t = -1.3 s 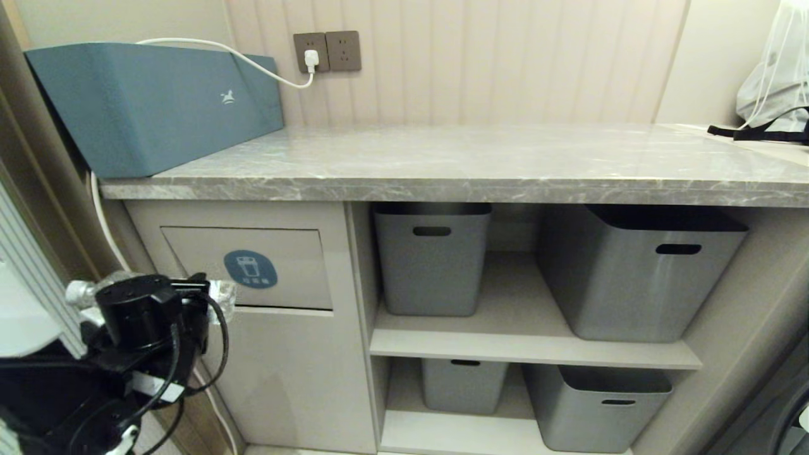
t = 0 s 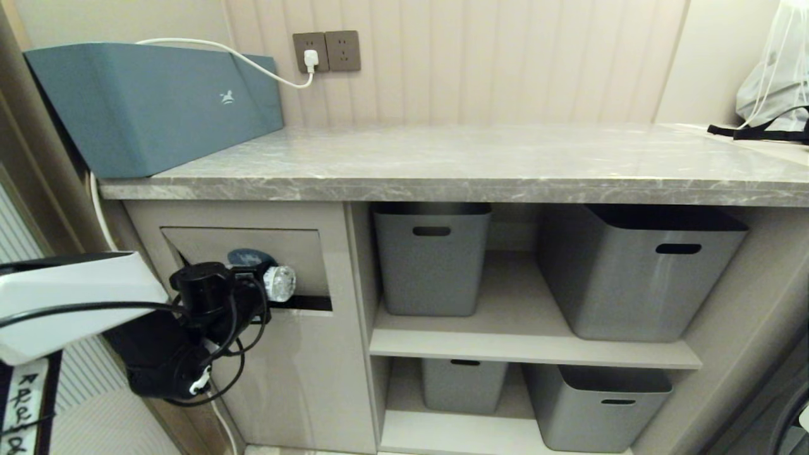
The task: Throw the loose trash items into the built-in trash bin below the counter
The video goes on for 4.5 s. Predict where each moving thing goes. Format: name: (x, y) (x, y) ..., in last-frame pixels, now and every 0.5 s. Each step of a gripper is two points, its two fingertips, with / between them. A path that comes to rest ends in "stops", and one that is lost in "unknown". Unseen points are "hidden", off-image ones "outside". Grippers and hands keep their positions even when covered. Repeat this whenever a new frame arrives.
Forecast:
trash bin flap with blue label: (249, 263) (249, 254) (249, 249) (248, 245) (248, 244) (248, 244) (249, 259) (248, 270) stops
robot's left gripper: (280, 287)/(277, 265) (277, 278)/(273, 257) (284, 274)/(278, 253) (285, 275)/(278, 248) (286, 282)/(276, 246) (285, 286)/(275, 247) (275, 282)/(270, 264) (229, 297)/(229, 295) (159, 319)/(161, 318) (75, 440)/(78, 440)

